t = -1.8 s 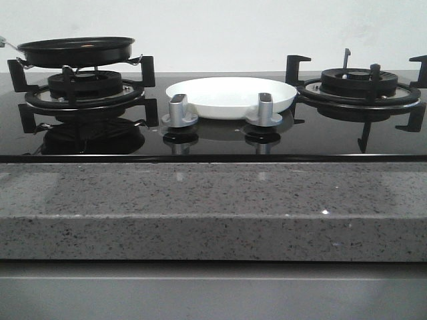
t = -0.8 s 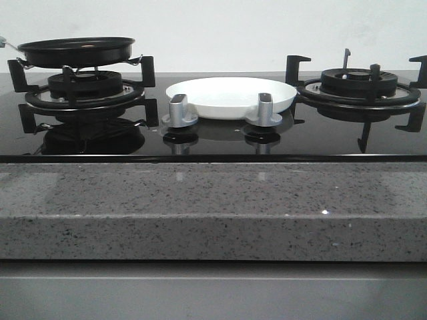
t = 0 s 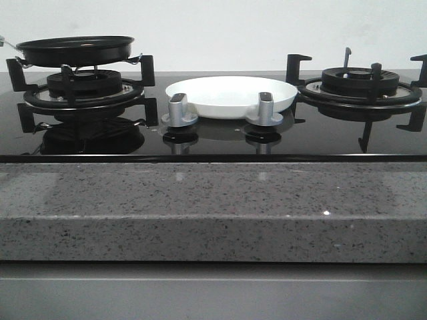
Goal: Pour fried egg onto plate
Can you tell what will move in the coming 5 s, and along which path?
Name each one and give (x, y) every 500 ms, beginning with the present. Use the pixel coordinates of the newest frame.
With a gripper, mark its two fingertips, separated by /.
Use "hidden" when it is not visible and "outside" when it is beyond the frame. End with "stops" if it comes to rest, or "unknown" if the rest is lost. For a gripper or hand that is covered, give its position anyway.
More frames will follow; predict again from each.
robot's right gripper: outside outside outside outside outside (332, 47)/(362, 47) (290, 75)/(307, 75) (281, 97)/(297, 97) (281, 78)/(283, 78) (285, 41)/(287, 42) (285, 71)/(287, 71)

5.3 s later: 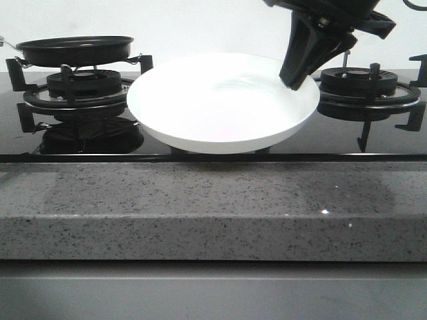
black frying pan: (74, 52) (74, 52) (74, 52) (74, 52) (74, 52) (75, 50) (84, 36) (107, 3) (148, 10) (177, 13) (192, 15)
fried egg: hidden hidden hidden hidden hidden hidden hidden hidden (150, 8) (186, 14) (201, 16)

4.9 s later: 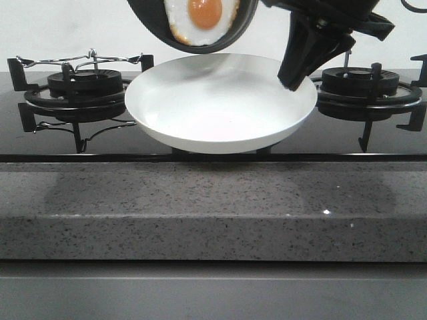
black frying pan: (192, 15) (190, 19) (199, 15) hidden hidden hidden (75, 27) (74, 39) (73, 49) stops
fried egg: (202, 15) (200, 19) (244, 91) (245, 94) (245, 98) stops

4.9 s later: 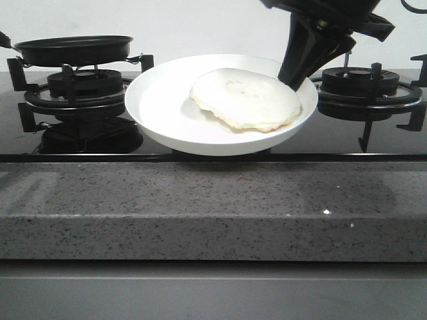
white plate: (222, 105) (222, 105) (222, 105) (222, 105) (222, 105) (221, 104) (222, 84) (225, 61) (227, 79) (230, 97) (230, 97)
fried egg: (246, 99) (246, 99) (246, 99) (246, 99) (246, 99) (246, 99) (243, 80) (240, 58) (242, 75) (244, 93) (244, 93)
robot's right gripper: (289, 87)/(291, 87) (289, 87)/(291, 87) (289, 87)/(291, 87) (289, 87)/(291, 87) (289, 86)/(291, 87) (289, 86)/(291, 87) (282, 60)/(283, 60) (286, 70)/(287, 70) (283, 89)/(292, 92) (299, 39)/(299, 39) outside

